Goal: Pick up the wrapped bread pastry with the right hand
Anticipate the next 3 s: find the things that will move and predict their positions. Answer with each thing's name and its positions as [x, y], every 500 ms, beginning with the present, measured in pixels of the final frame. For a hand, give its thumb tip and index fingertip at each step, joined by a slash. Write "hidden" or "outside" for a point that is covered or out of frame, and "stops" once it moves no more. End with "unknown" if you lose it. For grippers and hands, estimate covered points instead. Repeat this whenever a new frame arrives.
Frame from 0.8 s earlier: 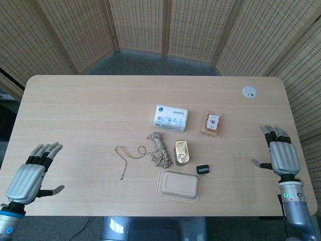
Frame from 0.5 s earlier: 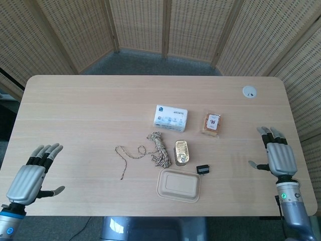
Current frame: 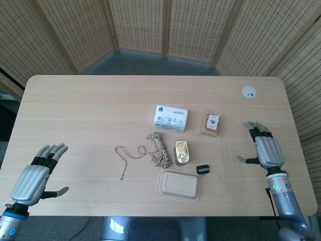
wrapped bread pastry: [212, 124] [212, 124] [212, 124] [211, 125] [211, 127] [214, 119] [220, 109]
right hand: [237, 157]/[244, 123] [209, 142]/[212, 111] [205, 137]/[207, 110] [203, 135]/[205, 112] [205, 132]/[206, 119] [206, 125]/[209, 110] [209, 118]/[214, 100]

